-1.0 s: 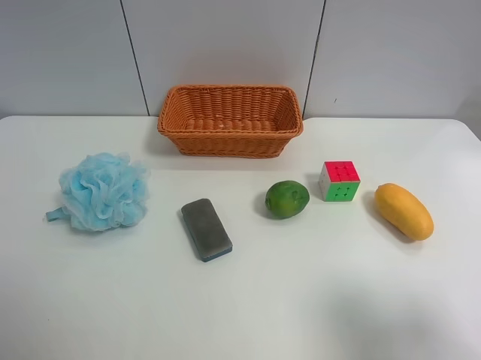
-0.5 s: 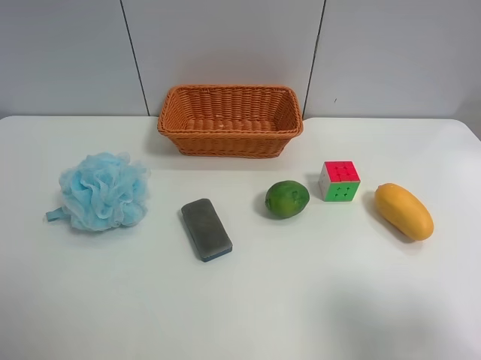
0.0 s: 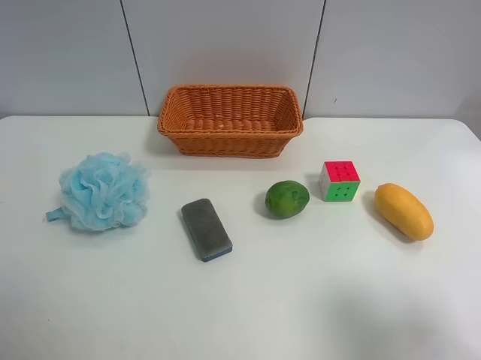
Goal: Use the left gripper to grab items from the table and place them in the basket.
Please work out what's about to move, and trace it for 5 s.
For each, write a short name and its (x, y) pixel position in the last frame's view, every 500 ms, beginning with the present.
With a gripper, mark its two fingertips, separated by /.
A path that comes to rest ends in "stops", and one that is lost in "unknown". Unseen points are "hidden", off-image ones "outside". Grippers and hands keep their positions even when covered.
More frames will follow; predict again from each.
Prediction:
gray board eraser: (207, 229) (207, 229) (207, 229) (207, 229) (207, 229) (207, 229) (207, 229) (207, 229) (209, 229) (211, 228) (210, 211)
black robot gripper: outside outside outside (33, 137)/(120, 125) (101, 165)/(182, 151) (149, 193)/(222, 178) (181, 223)/(247, 206) (184, 238)/(247, 223) (192, 241)/(241, 230) (199, 240)/(235, 231) (198, 224)/(234, 215)

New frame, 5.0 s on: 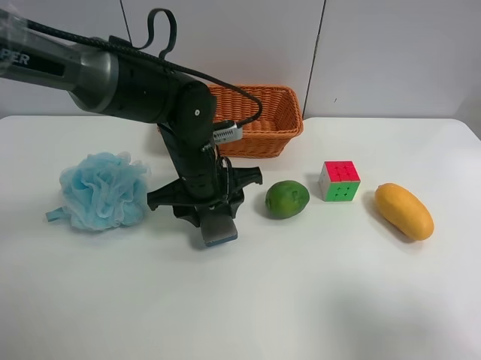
gray board eraser: (210, 214) (209, 178) (190, 102) (209, 90) (227, 88) (227, 107) (230, 124) stops
black robot gripper: (198, 227)/(234, 218) (194, 190)/(234, 181) (169, 110)/(212, 107) (190, 92)/(226, 95) (211, 83)/(242, 91) (208, 86)/(248, 97) (204, 88)/(253, 103) (172, 56)/(227, 74) (134, 14)/(195, 35) (34, 56)/(98, 74) outside

